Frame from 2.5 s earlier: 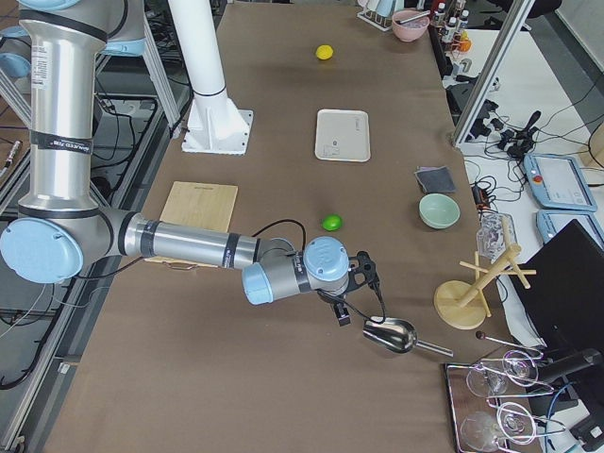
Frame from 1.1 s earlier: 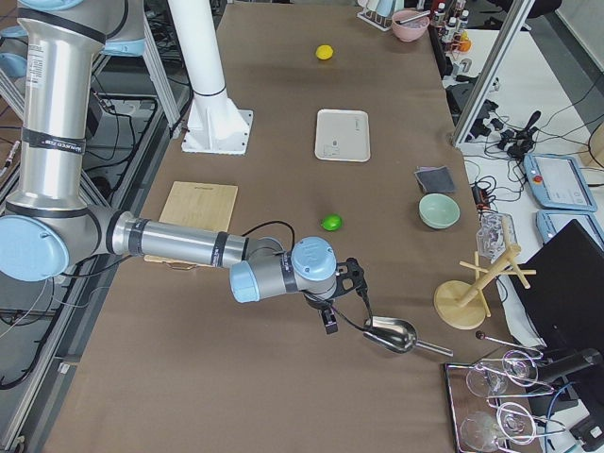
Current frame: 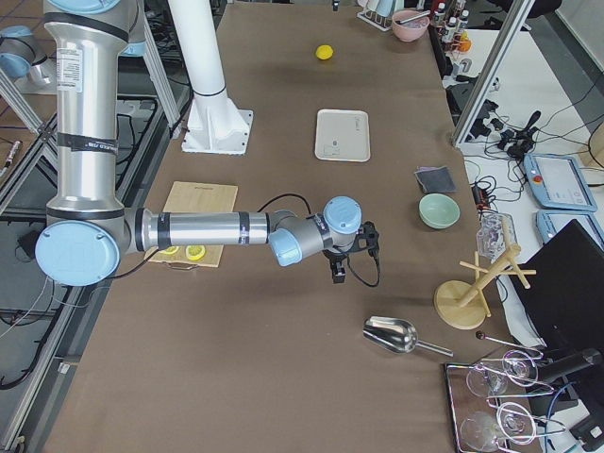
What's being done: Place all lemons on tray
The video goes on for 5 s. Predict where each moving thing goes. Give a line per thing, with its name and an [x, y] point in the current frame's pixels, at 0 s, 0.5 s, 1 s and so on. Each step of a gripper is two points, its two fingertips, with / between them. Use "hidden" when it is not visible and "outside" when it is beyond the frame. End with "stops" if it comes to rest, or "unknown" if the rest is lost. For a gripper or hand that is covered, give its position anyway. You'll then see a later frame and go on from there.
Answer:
yellow lemon: [324, 52] [324, 52] [324, 52] [324, 52] [324, 52] [324, 53] [324, 54] [330, 53] [338, 55] [340, 72] [335, 97]
left gripper: [339, 283]/[338, 279] [342, 270]/[342, 266] [345, 258]/[345, 255] [345, 258]/[345, 254] [345, 258]/[345, 254] [345, 258]/[345, 254] [345, 258]/[345, 255] [346, 258]/[346, 254] [347, 255]/[346, 252] stops
right gripper: [335, 11]/[336, 8] [336, 27]/[337, 23] [337, 41]/[338, 37] [334, 46]/[334, 41] [330, 50]/[330, 46] [328, 54]/[328, 48] [325, 57]/[327, 50] [330, 57]/[332, 50] [338, 59]/[340, 53] [339, 76]/[342, 69] [335, 101]/[337, 94]

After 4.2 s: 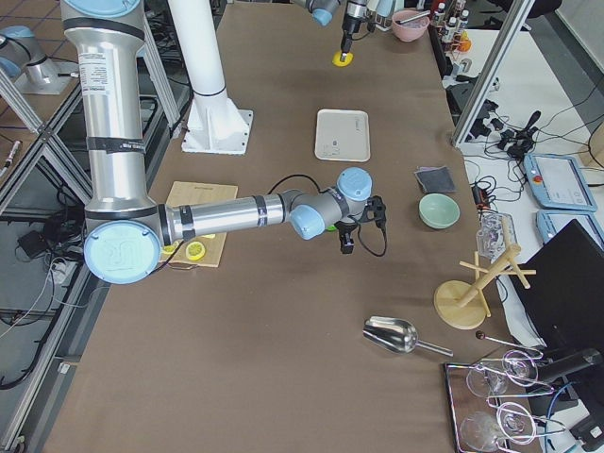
yellow lemon: [343, 59] [338, 83] [333, 106] [335, 108] stops
green lime: [331, 223] [331, 223] [331, 223] [331, 223] [331, 223] [331, 223] [331, 223] [331, 223] [331, 224] [337, 207] [344, 187]
left gripper: [347, 254]/[346, 250] [348, 252]/[347, 248] [348, 249]/[347, 246] [349, 242]/[348, 238] [349, 235]/[349, 231] [342, 225]/[343, 221] [329, 215]/[331, 210] [330, 223]/[333, 217] [332, 231]/[335, 223] [337, 215]/[340, 207] [343, 193]/[347, 185]
right gripper: [342, 62]/[344, 56] [337, 87]/[340, 80] [334, 109]/[336, 102] [344, 100]/[344, 93] [355, 91]/[352, 84] [362, 78]/[360, 72] [364, 65]/[364, 60] stops

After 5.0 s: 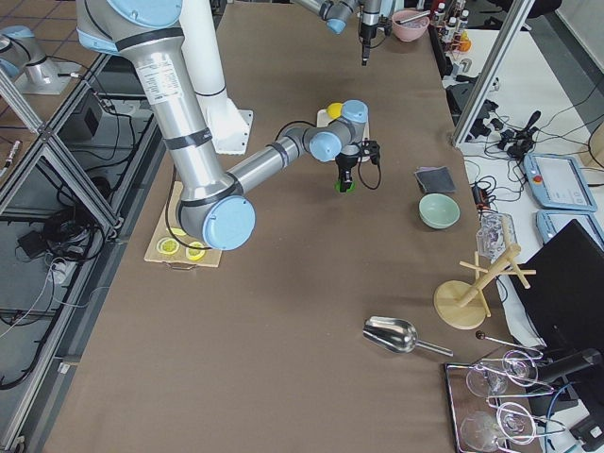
green lime: [344, 185] [351, 151] hidden hidden hidden hidden [344, 119] stops
left gripper: [343, 192]/[347, 183] [350, 157]/[353, 150] [350, 156]/[353, 150] [350, 158]/[353, 153] [354, 196]/[356, 191] [358, 234]/[360, 229] [362, 272]/[363, 267] [349, 285]/[350, 280] [336, 298]/[336, 293] [332, 304]/[332, 300] [333, 305]/[333, 300]
right gripper: [363, 66]/[364, 61] [363, 67]/[364, 62] [363, 67]/[364, 62] [363, 67]/[364, 62] [361, 48]/[362, 44] [359, 29]/[360, 25] [357, 9]/[358, 7] outside outside outside outside

